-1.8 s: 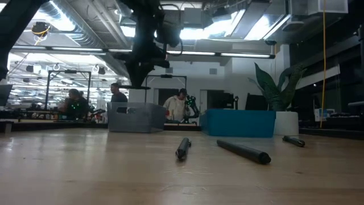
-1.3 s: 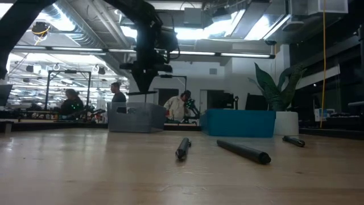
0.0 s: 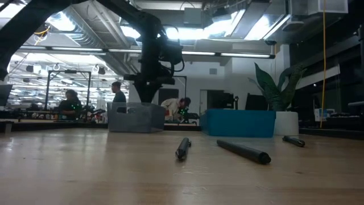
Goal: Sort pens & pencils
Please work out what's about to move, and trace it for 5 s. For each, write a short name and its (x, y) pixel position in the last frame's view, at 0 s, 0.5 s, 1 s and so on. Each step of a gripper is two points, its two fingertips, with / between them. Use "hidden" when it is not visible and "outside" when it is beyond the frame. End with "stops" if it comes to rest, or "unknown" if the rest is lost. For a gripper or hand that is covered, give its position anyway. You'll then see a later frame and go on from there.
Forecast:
black pen with clip: (183, 148) (183, 148) (183, 148) (183, 148) (183, 148) (183, 148) (183, 148) (183, 148) (183, 148) (179, 148) (173, 149)
robot's left gripper: (144, 105)/(148, 105) (143, 101)/(147, 102) (154, 81)/(159, 80) (170, 73)/(179, 70) (168, 112)/(181, 110) (186, 126)/(199, 124) (185, 129)/(198, 127) (180, 130)/(192, 128) (178, 149)/(192, 148) (177, 150)/(186, 150) (176, 150)/(181, 150)

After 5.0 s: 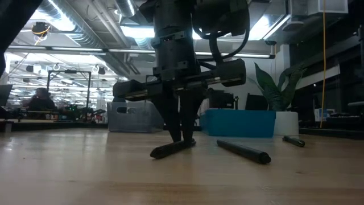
black pen with clip: (173, 149) (157, 130) (140, 110) (131, 80) (123, 69) (136, 76) (122, 114) (117, 133) stops
robot's left gripper: (176, 150)/(181, 150) (164, 137)/(168, 137) (154, 113)/(158, 113) (142, 79)/(145, 79) (134, 74)/(137, 74) (145, 69)/(148, 69) (140, 75)/(143, 75) (141, 73)/(143, 74) (124, 79)/(127, 80) (114, 100)/(116, 103) (109, 122)/(110, 125)

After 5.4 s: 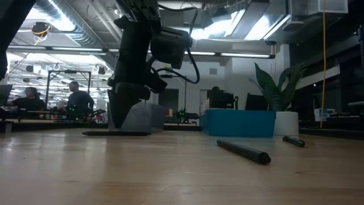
black pen with clip: (117, 133) (116, 134) (115, 134) (115, 132) (117, 130) (127, 104) (140, 72) (140, 81) (140, 90) (140, 95) hidden
robot's left gripper: (115, 124)/(116, 127) (118, 128)/(119, 131) (108, 136)/(109, 139) (110, 137)/(110, 138) (115, 131)/(115, 131) (126, 104)/(126, 105) (137, 72)/(137, 72) (136, 78)/(137, 79) (141, 85)/(142, 85) (140, 102)/(141, 102) (141, 103)/(142, 104)

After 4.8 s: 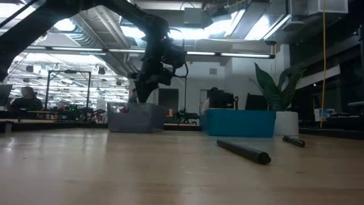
robot's left gripper: (141, 103)/(142, 103) (137, 89)/(139, 89) (173, 50)/(177, 47) (182, 78)/(186, 76) (195, 83)/(198, 79) (220, 82)/(224, 80) (253, 88)/(264, 82) (247, 94)/(259, 88) (225, 106)/(237, 101) (224, 133)/(238, 129) (224, 136)/(236, 133)

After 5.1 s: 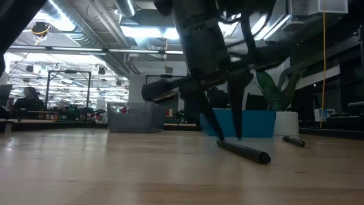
thick black marker: (244, 151) (242, 153) (236, 154) (212, 152) (181, 147) (162, 136) (158, 114) (147, 82) (140, 70) (134, 79) (138, 87)
robot's left gripper: (224, 142)/(237, 139) (226, 153)/(239, 150) (227, 153)/(230, 152) (206, 155)/(210, 155) (177, 153)/(180, 154) (167, 132)/(169, 133) (163, 113)/(165, 114) (150, 84)/(153, 84) (142, 71)/(145, 71) (136, 80)/(138, 80) (140, 87)/(142, 87)

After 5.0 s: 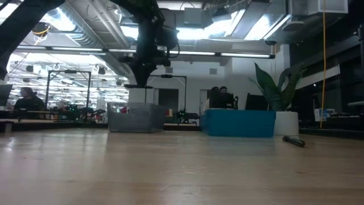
robot's left gripper: (140, 87)/(142, 87) (142, 89)/(144, 89) (142, 87)/(146, 88) (135, 62)/(138, 62) (121, 29)/(124, 29) (120, 28)/(122, 28) stops
robot's right gripper: outside outside outside outside (235, 15)/(237, 18) (254, 52)/(259, 54) (271, 84)/(278, 86) (281, 103)/(297, 105) (281, 127)/(299, 130) (284, 132)/(302, 134) (288, 147)/(306, 148)

